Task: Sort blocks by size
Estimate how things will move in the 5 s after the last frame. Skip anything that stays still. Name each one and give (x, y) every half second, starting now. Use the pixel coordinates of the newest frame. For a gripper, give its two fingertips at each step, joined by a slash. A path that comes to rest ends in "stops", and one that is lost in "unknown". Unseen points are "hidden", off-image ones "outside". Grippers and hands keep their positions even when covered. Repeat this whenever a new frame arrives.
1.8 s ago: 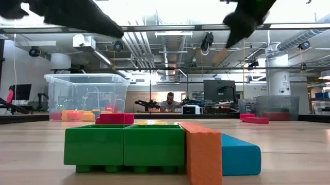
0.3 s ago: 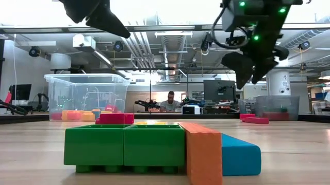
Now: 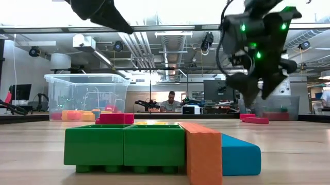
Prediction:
long red wooden block: (256, 120) (256, 120) (253, 121) (255, 108) (260, 75) (270, 112) stops
green toy brick: (95, 147) (95, 147) (95, 147) (95, 147) (95, 147) (95, 147) (95, 147) (95, 147) (95, 147) (93, 148) (88, 150)
left gripper: (131, 34)/(133, 31) (136, 30)/(138, 27) (136, 30)/(139, 27) (136, 31)/(138, 28) (136, 32)/(138, 29) (136, 32)/(138, 29) (128, 43)/(131, 32) (125, 71)/(130, 65) (130, 86)/(134, 79) (129, 99)/(135, 91) (126, 112)/(134, 102)
right gripper: (247, 107)/(263, 99) (252, 121)/(267, 116) (249, 123)/(256, 120) (252, 110)/(258, 107) (257, 78)/(261, 76) (253, 86)/(269, 80) (240, 77)/(252, 76) (234, 84)/(244, 83) (231, 86)/(243, 85) stops

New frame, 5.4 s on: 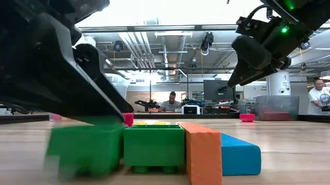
large red toy brick: (115, 120) (116, 120) (121, 120) (123, 120) (126, 59) (98, 49) (84, 95) (79, 114) stops
green toy brick: (85, 151) (79, 155) stops
left gripper: (123, 122)/(133, 110) (126, 123)/(133, 112) (127, 125)/(132, 114) (127, 124)/(130, 115) (131, 54)/(133, 50) (98, 49)/(105, 48) (90, 55)/(99, 57) (96, 41)/(106, 38) (110, 29)/(115, 25) (118, 26)/(120, 22) (118, 25)/(120, 22)
right gripper: (229, 87)/(241, 86) (229, 87)/(241, 86) (229, 86)/(240, 85) (228, 86)/(240, 85) (228, 86)/(239, 85) (228, 86)/(239, 85) (228, 87)/(239, 86) (242, 94)/(249, 96) outside outside outside

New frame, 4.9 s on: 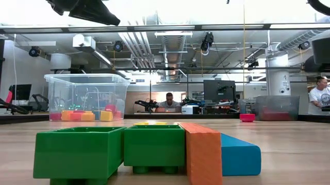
long red wooden block: hidden (311, 125) (263, 126) (225, 126) (225, 126) (225, 126) (232, 91) (254, 78) (272, 97) (275, 110) (275, 110)
left gripper: (118, 25)/(120, 22) (118, 26)/(120, 23) (118, 29)/(121, 26) (119, 32)/(122, 28) (119, 33)/(121, 29) (117, 36)/(120, 33) stops
right gripper: outside (322, 126)/(320, 121) (268, 108)/(267, 104) (225, 96)/(225, 93) (226, 109)/(225, 106) (223, 132)/(225, 127) (229, 95)/(231, 92) (249, 81)/(255, 77) (247, 85)/(259, 77) (235, 95)/(250, 87) (234, 110)/(251, 106)

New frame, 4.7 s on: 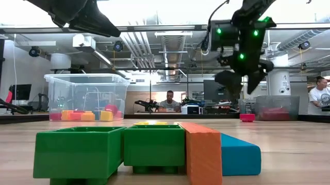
small red toy brick: (247, 118) (247, 118) (247, 118) (233, 114) (212, 91) (181, 42) (161, 20) (156, 19) (156, 20) (148, 11) (112, 40)
left gripper: (118, 37)/(121, 33) (118, 37)/(121, 33) (118, 37)/(121, 33) (118, 37)/(121, 33) (127, 35)/(125, 31) (147, 32)/(134, 26) (160, 29)/(142, 22) (167, 26)/(150, 19) (167, 24)/(155, 18) (158, 16)/(148, 11) (115, 44)/(117, 41)
right gripper: (233, 100)/(249, 94) (234, 116)/(253, 114) (232, 122)/(251, 118) (224, 116)/(238, 113) (207, 90)/(215, 92) (177, 33)/(178, 48) (155, 8)/(155, 30) (150, 6)/(151, 31) (150, 6)/(150, 31) (160, 12)/(156, 39) (162, 34)/(161, 57)

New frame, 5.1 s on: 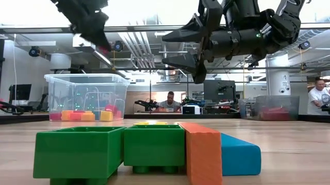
small red toy brick: (103, 48) (96, 78) (90, 108) (88, 114) stops
left gripper: (104, 51)/(110, 49) (105, 48)/(113, 45) (106, 45)/(116, 41) (108, 22)/(114, 14) (109, 34)/(112, 29) (108, 36)/(114, 32) (101, 19)/(112, 24) (97, 6)/(110, 16) stops
right gripper: (162, 39)/(162, 61) (163, 39)/(164, 62) (165, 40)/(167, 63) (176, 60)/(180, 77) (193, 88)/(199, 99) (232, 54)/(242, 56) outside outside outside outside (283, 81)/(291, 77)

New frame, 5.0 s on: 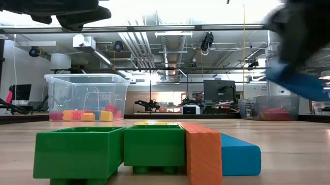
long blue wooden block: (296, 82) (230, 66) (258, 82) (262, 101) (266, 108) stops
plain wooden block: hidden hidden hidden hidden hidden hidden hidden hidden (328, 130) (328, 130) (294, 112)
left gripper: (98, 5)/(111, 14) (99, 3)/(111, 13) (102, 3)/(113, 14) (103, 4)/(114, 16) (103, 6)/(114, 17) (104, 8)/(114, 19) (105, 8)/(115, 20) (105, 8)/(115, 20) (106, 9)/(115, 20) (107, 14)/(116, 23) (109, 18)/(117, 24)
right gripper: (283, 81)/(291, 77) (223, 69)/(230, 65) (251, 86)/(257, 80) (233, 90)/(242, 84) outside outside outside outside outside outside (251, 96)/(257, 91)

